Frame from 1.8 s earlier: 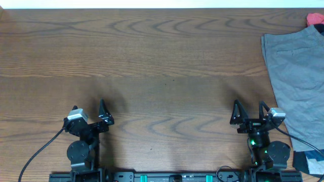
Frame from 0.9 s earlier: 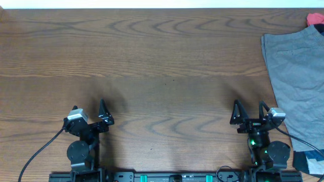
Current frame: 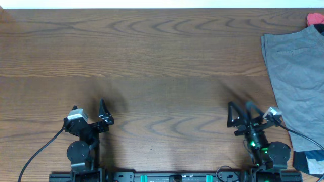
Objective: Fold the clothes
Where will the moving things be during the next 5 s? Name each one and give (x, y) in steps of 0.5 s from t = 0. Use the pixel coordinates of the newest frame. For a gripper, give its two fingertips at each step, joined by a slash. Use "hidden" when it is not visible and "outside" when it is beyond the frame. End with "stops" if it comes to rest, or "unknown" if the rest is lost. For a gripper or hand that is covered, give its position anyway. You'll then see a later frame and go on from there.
grey shorts: (300, 87) (300, 87) (300, 87) (300, 87) (300, 87) (300, 87) (300, 87) (300, 87) (300, 87) (302, 85) (282, 85)
robot's right gripper: (229, 103)/(244, 102) (224, 107)/(233, 106) (225, 106)/(232, 106) (232, 102)/(246, 94) (249, 47)/(277, 53) (258, 39)/(286, 40) (257, 53)/(279, 50) (267, 53)/(279, 50) (276, 56)/(276, 56) (292, 40)/(292, 40) (258, 26)/(258, 26)

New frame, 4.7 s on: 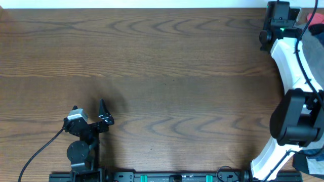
grey shorts: (304, 84) (267, 86) (231, 88) (195, 90) (195, 90) (195, 90) (195, 90) (196, 88) (199, 82) (201, 80) (201, 80)
robot's right gripper: (292, 35)/(292, 35) (224, 34)/(224, 34) (143, 83)/(147, 81) (167, 75)/(193, 68) (249, 80)/(275, 90) (248, 98)/(269, 112) (249, 100)/(260, 108) (252, 100)/(252, 100) (259, 79)/(259, 79) (263, 44)/(283, 56) (204, 47)/(214, 48)

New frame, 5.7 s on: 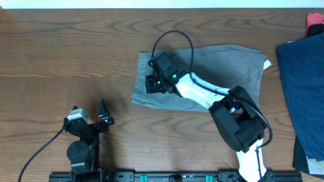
grey shorts: (201, 80) (198, 81) (193, 87) stops
robot's left gripper: (77, 106)/(102, 100) (77, 106)/(102, 100) (77, 106)/(102, 100) (77, 106)/(102, 100) (77, 106)/(102, 100) (77, 106)/(102, 100) (78, 106)/(102, 100) (95, 101)/(116, 101) (89, 86)/(113, 82) (101, 86)/(125, 80) (115, 93)/(135, 88)
robot's right gripper: (147, 86)/(147, 86) (139, 97)/(139, 97) (138, 111)/(138, 111) (162, 75)/(182, 78) (240, 71)/(265, 81) (280, 76)/(304, 92) stops

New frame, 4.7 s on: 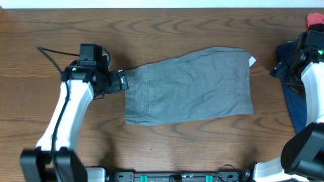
grey shorts: (192, 88) (192, 88) (192, 88) (196, 88) (170, 88) (159, 85) (177, 82) (188, 83) (193, 83) stops
robot's left gripper: (103, 88)/(126, 83) (121, 96)/(140, 90) (131, 97)/(145, 91) (137, 101)/(137, 101) (110, 93)/(110, 93) (120, 76)/(121, 75) (165, 70)/(166, 70) (198, 73)/(199, 73) (191, 77)/(210, 80) (191, 79)/(205, 81) (198, 85)/(199, 85)

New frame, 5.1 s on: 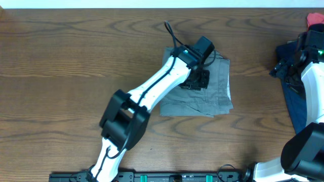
grey shorts: (195, 82) (195, 82) (195, 82) (195, 82) (195, 82) (195, 82) (196, 82) (193, 80) (145, 66) (123, 58) (111, 53)
robot's left gripper: (200, 89)/(200, 89) (207, 103)/(208, 103) (204, 107)/(205, 107) (165, 75)/(188, 75) (151, 79)/(170, 76) (159, 90)/(172, 89) (165, 90)/(178, 89) (166, 84)/(167, 84) (117, 68)/(118, 68) (69, 86)/(71, 81) (96, 93)/(102, 83)

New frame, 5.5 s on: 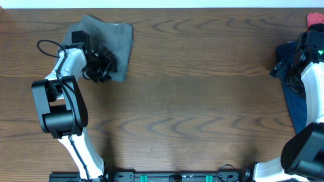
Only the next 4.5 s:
grey shorts: (98, 49) (97, 44) (95, 40) (94, 36) (93, 36) (93, 36) (93, 35) (93, 34) stops
robot's left gripper: (110, 74)/(115, 68) (105, 58)/(109, 53) (99, 65)/(105, 59) (93, 64)/(93, 64) (95, 69)/(95, 68) (94, 66)/(94, 66) (91, 55)/(92, 55) (90, 65)/(95, 61) (77, 70)/(90, 58) (79, 97)/(100, 79)

